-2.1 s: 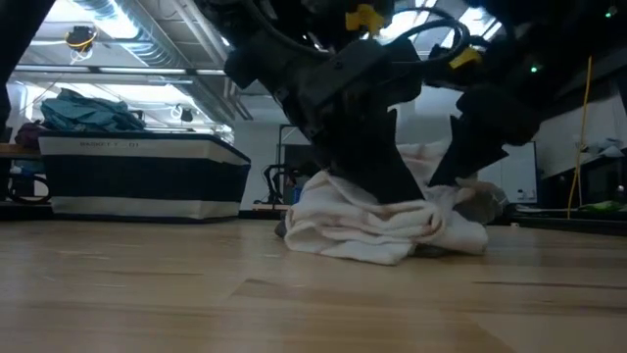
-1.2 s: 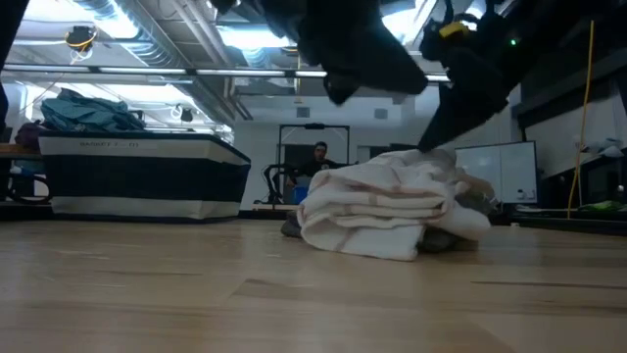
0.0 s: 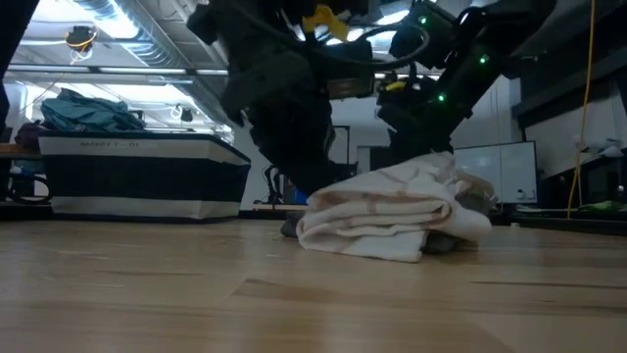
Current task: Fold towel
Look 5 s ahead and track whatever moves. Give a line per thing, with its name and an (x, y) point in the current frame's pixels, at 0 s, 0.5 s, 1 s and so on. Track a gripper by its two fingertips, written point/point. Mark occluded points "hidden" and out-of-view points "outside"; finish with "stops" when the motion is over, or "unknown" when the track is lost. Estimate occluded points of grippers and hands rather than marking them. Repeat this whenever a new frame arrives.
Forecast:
white towel with orange stripes: (391, 207) (387, 207) (383, 207) (380, 207) stops
dark gray folded towel: (386, 227) (383, 228) (380, 229) (378, 230) (378, 230) (378, 230) (378, 230) (378, 230) (378, 230) (377, 230) (371, 226)
left gripper: (325, 204)/(335, 200) (322, 177)/(332, 174) (320, 151)/(328, 147) (315, 133)/(323, 130) (305, 152)/(314, 140) (300, 181)/(315, 141) (290, 204)/(318, 163) (292, 208)/(324, 167) (293, 212)/(329, 171) (294, 217)/(334, 174) (296, 221)/(337, 177)
right gripper: (384, 187)/(392, 191) (415, 154)/(422, 160) (446, 120)/(451, 129) (472, 98)/(477, 109) (473, 116)/(482, 135) (451, 122)/(474, 162) (472, 154)/(500, 190) (464, 167)/(500, 208) (457, 180)/(500, 226) (448, 189)/(494, 241) (432, 183)/(468, 242)

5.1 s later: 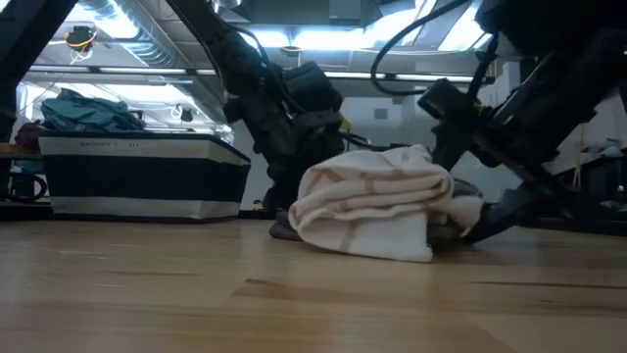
white towel with orange stripes: (378, 203) (378, 197) (408, 191) (395, 182) (352, 146) (309, 112) (286, 83) (242, 79) (182, 94) (163, 112) (164, 118)
dark gray folded towel: (370, 226) (371, 226) (382, 229) (369, 219) (334, 187) (297, 148) (274, 113) (227, 106) (174, 120) (165, 135) hidden
left gripper: (297, 222)/(338, 177) (302, 221)/(338, 184) (307, 217)/(336, 191) (307, 206)/(330, 181) (291, 169)/(313, 144) (266, 128)/(286, 104) (249, 94)/(267, 69) (215, 88)/(230, 61) (165, 104)/(186, 77) (152, 128)/(172, 102) (152, 139)/(172, 113)
right gripper: (429, 181)/(462, 242) (413, 177)/(443, 236) (410, 180)/(431, 224) (405, 170)/(422, 210) (375, 137)/(387, 174) (335, 101)/(343, 132) (303, 70)/(311, 96) (254, 70)/(263, 92) (194, 87)/(202, 109) (175, 109)/(183, 130) (181, 117)/(190, 137)

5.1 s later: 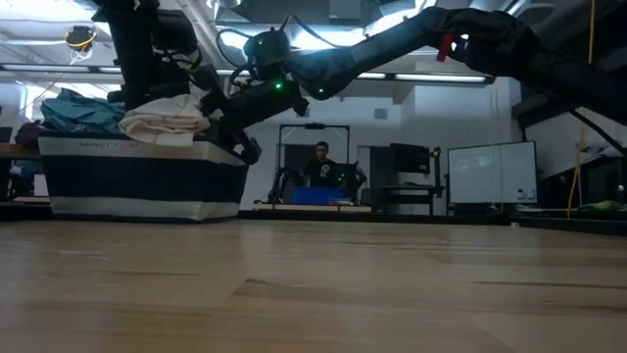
navy and white striped basket: (143, 176) (143, 176) (143, 176) (143, 176) (148, 174) (181, 173) stops
left gripper: (152, 141)/(172, 115) (154, 146)/(180, 104) (154, 149)/(185, 98) (152, 149)/(184, 99) (152, 149)/(184, 99) (158, 143)/(189, 94) (186, 143)/(205, 83) (223, 154)/(246, 112) (223, 165)/(242, 149) (202, 135)/(217, 126) (159, 77)/(170, 70)
right gripper: (182, 119)/(191, 138) (191, 122)/(202, 146) (195, 122)/(207, 149) (192, 115)/(204, 143) (202, 133)/(221, 156) (249, 141)/(270, 154) (245, 123)/(265, 134) (251, 129)/(269, 137) (279, 93)/(289, 100) (283, 86)/(293, 92) outside

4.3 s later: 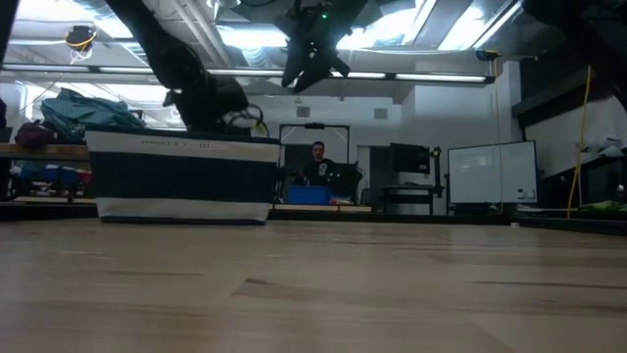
left gripper: (221, 162)/(238, 152) (179, 104)/(192, 96) (137, 46)/(146, 40) (130, 52)/(138, 46) (157, 62)/(164, 55) (161, 76)/(167, 69) (158, 81)/(164, 74) (158, 82)/(164, 75) (156, 89)/(162, 83) (153, 104)/(159, 97) (149, 116)/(155, 109)
right gripper: (283, 86)/(293, 92) outside outside outside outside outside outside outside (440, 55)/(436, 73) (457, 95)/(452, 109) (459, 124)/(457, 136)

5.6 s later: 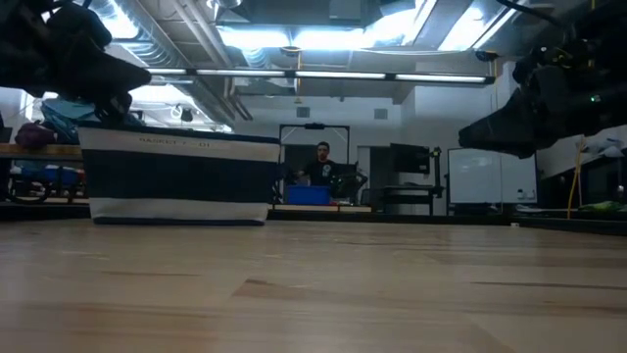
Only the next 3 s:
right gripper: (458, 132)/(458, 143) (467, 118)/(466, 129) (475, 101)/(473, 114) (483, 83)/(480, 99) (490, 65)/(487, 83) (492, 70)/(488, 87) (492, 76)/(488, 92)

